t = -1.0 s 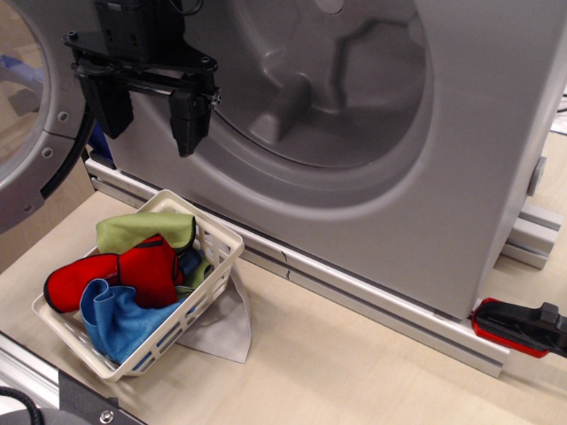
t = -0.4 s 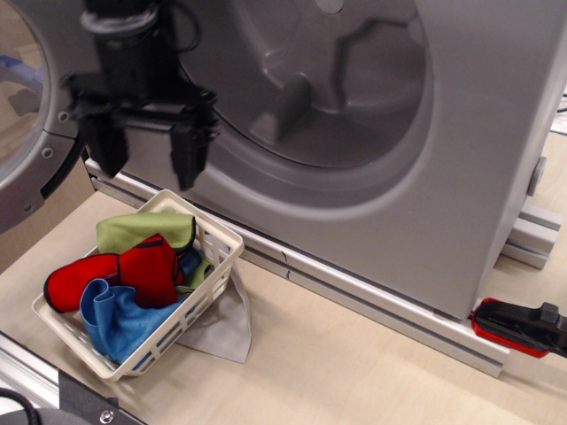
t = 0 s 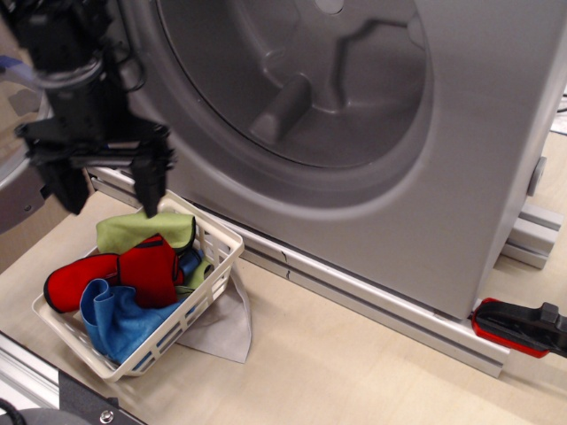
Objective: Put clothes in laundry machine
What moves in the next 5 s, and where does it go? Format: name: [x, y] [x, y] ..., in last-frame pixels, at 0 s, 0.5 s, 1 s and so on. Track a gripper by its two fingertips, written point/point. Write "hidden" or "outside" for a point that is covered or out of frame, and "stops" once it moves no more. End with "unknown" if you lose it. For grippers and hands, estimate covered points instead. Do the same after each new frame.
red cloth with black trim: [120, 275] [121, 275] [123, 275] [145, 274] [152, 277] [149, 265] [136, 208] [206, 138] [291, 87] [319, 76] [326, 86]
plain blue cloth: [127, 321] [128, 321] [129, 321] [145, 319] [152, 317] [140, 313] [123, 282] [184, 220] [254, 174] [278, 166] [275, 171]
green cloth with black trim: [158, 243] [160, 243] [162, 243] [178, 241] [184, 239] [189, 245] [202, 264] [196, 276] [202, 274] [211, 268] [209, 268]
white plastic laundry basket: [140, 286] [141, 286] [142, 286] [152, 283] stops
blue toy jeans with black stitching: [152, 292] [153, 292] [154, 292] [166, 290] [172, 290] [169, 290] [160, 296] stops
black robot gripper: [75, 212]/[151, 216] [77, 257]/[151, 247] [79, 301]/[151, 278] [111, 299]/[181, 278] [124, 304]/[185, 290] [124, 283]/[155, 280] [101, 221]/[128, 220] [167, 152]/[194, 153] [250, 101]/[274, 104] [275, 94]/[297, 98] [282, 104]/[306, 107]

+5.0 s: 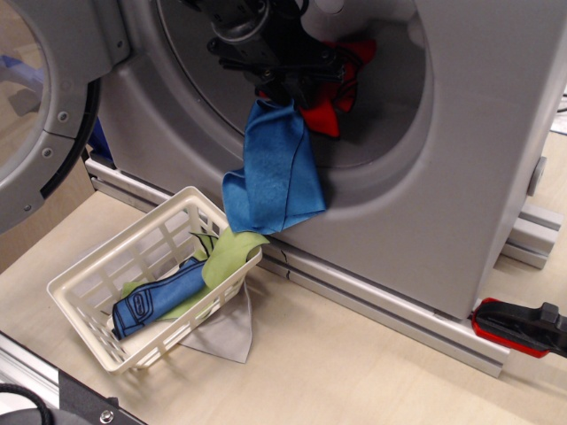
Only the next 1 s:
red cloth with black trim: [326, 86] [326, 108] [326, 112]
black robot gripper: [282, 104]/[306, 107] [243, 114]/[297, 123] [215, 120]/[278, 131]

